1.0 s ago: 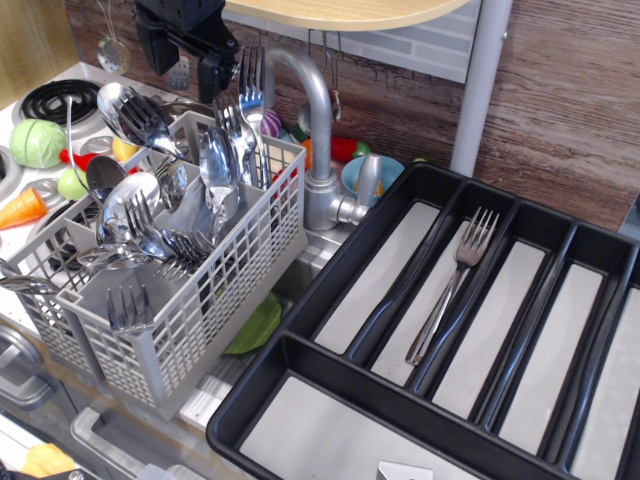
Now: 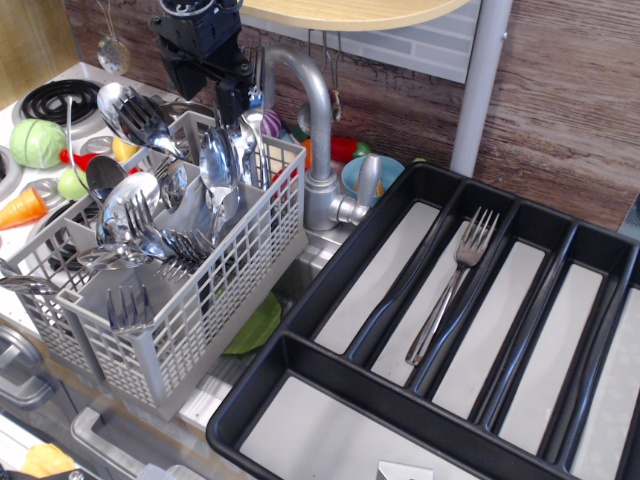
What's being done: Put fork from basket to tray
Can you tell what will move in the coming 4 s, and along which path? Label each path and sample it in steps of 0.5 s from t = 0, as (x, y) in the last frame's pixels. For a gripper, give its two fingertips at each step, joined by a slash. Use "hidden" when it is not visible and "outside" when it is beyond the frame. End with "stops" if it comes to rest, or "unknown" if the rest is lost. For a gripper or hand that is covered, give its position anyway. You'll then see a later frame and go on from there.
silver fork: (239, 164) (238, 164) (235, 166) (232, 112) (279, 130) (326, 147) (341, 197) (381, 221) (388, 263)
black robot gripper: (186, 98)/(226, 124) (213, 127)/(225, 134) (216, 124)/(223, 127) (208, 58)/(216, 59) (254, 71)/(262, 72) (299, 83)/(307, 84) (322, 143)/(330, 144) (348, 164)/(357, 164) (361, 206)/(370, 207)

